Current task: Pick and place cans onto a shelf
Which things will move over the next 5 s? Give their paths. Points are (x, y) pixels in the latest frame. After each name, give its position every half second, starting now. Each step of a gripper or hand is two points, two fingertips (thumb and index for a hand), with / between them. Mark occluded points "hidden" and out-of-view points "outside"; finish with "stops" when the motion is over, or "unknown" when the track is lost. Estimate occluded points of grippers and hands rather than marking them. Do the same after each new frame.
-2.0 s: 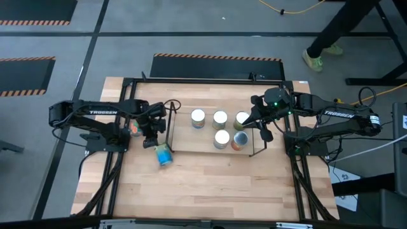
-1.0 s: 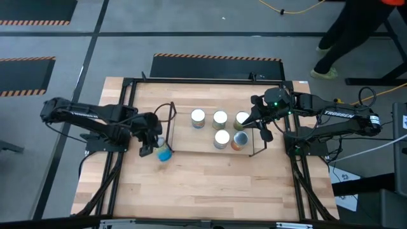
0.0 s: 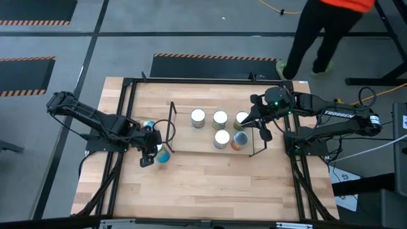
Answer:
tall blue and green can: (161, 153) (158, 148) (158, 148) (158, 148) (158, 148) (159, 148) (160, 148) (161, 148) (162, 150) (156, 160) (169, 144)
robot's left gripper: (157, 153)/(157, 153) (154, 147)/(154, 147) (154, 147)/(154, 149) (156, 145)/(157, 148) (157, 141)/(158, 144) (151, 135)/(153, 138) (157, 136)/(158, 140) (160, 137)/(160, 140) (159, 141)/(159, 141) (155, 149)/(155, 149) (169, 166)/(169, 166)

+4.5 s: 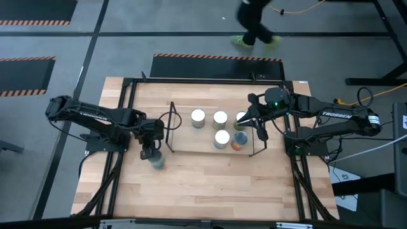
tall blue and green can: (156, 160) (169, 144) (182, 128) (195, 113) (191, 112) (188, 111) (185, 110) (185, 110) (186, 112) (186, 116) (185, 118)
robot's left gripper: (155, 149)/(155, 149) (169, 166)/(169, 166) (190, 143)/(190, 143) (184, 105)/(184, 105) (177, 101)/(177, 101) (180, 104)/(180, 104) (177, 102)/(177, 102) (178, 102)/(178, 102) (181, 106)/(181, 106) (182, 110)/(182, 110) (183, 111)/(183, 111)
robot's right gripper: (238, 125)/(237, 122) (238, 125)/(237, 122) (236, 123)/(235, 120) (234, 121)/(234, 118) (232, 121)/(232, 118) stops

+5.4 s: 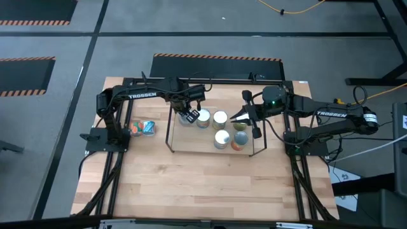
robot's left gripper: (183, 111)/(184, 111) (183, 108)/(184, 110) (183, 107)/(185, 109) (186, 106)/(187, 108) (181, 97)/(182, 99) (175, 85)/(177, 90) (143, 81)/(146, 86) (146, 105)/(148, 109) (149, 115)/(151, 118) (151, 120)/(153, 122) (148, 123)/(150, 125)

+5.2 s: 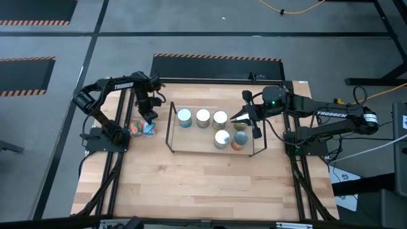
small light blue can: (149, 129) (149, 130) (146, 131) (143, 132) (144, 119) (147, 104) (161, 106) (183, 119) (191, 130) (189, 136) (187, 136)
small orange and green can: (135, 128) (135, 128) (139, 119) (142, 111) (154, 106) (168, 102) (178, 99) (185, 98) (191, 97) (195, 96) (198, 96)
robot's left gripper: (148, 123)/(150, 125) (150, 126)/(151, 128) (151, 128)/(151, 128) (149, 129)/(149, 129) (147, 127)/(147, 127) (148, 106)/(148, 106) (166, 87)/(166, 87) (189, 112)/(189, 112) (194, 134)/(194, 135) (192, 138)/(192, 138) (188, 137)/(188, 138)

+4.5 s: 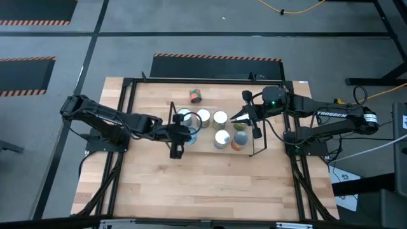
robot's left gripper: (192, 138)/(192, 138) (188, 137)/(188, 138) (187, 138)/(187, 139) (187, 137)/(187, 139) (187, 137)/(187, 140) (193, 136)/(193, 139) (193, 132)/(193, 135) (184, 109)/(184, 112) (175, 105)/(176, 108) stops
robot's right gripper: (231, 122)/(230, 119) (231, 122)/(230, 119) (231, 122)/(230, 119) (231, 122)/(230, 119) (231, 122)/(230, 119) (229, 118)/(229, 114) (228, 98)/(232, 87) (212, 77)/(216, 67) (205, 85)/(207, 76) (204, 92)/(205, 83) (203, 97)/(204, 88)

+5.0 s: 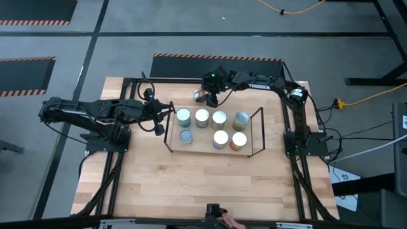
small orange and green can: (200, 95) (198, 99) (196, 103) (195, 105) stops
hand on the right: (222, 223)/(223, 214) (220, 223)/(220, 213) (217, 223)/(217, 214) (215, 224)/(214, 217) (214, 224)/(213, 217) (214, 224)/(213, 217) (215, 224)/(214, 218) (216, 224)/(215, 217) (217, 223)/(216, 215) (215, 221)/(214, 213) (214, 220)/(213, 212)
robot's left gripper: (174, 106)/(175, 109) (173, 106)/(175, 110) (173, 106)/(175, 110) (173, 106)/(175, 110) (173, 107)/(175, 110) (173, 107)/(175, 110) (173, 107)/(175, 110) (173, 107)/(175, 110) (173, 107)/(175, 110) (173, 106)/(175, 109) (169, 86)/(170, 88)
robot's right gripper: (203, 97)/(204, 88) (201, 100)/(201, 91) (200, 100)/(200, 93) (199, 103)/(198, 98) (198, 103)/(197, 98) (197, 101)/(197, 98) (196, 100)/(196, 99) (198, 101)/(198, 100) (200, 98)/(199, 96) stops

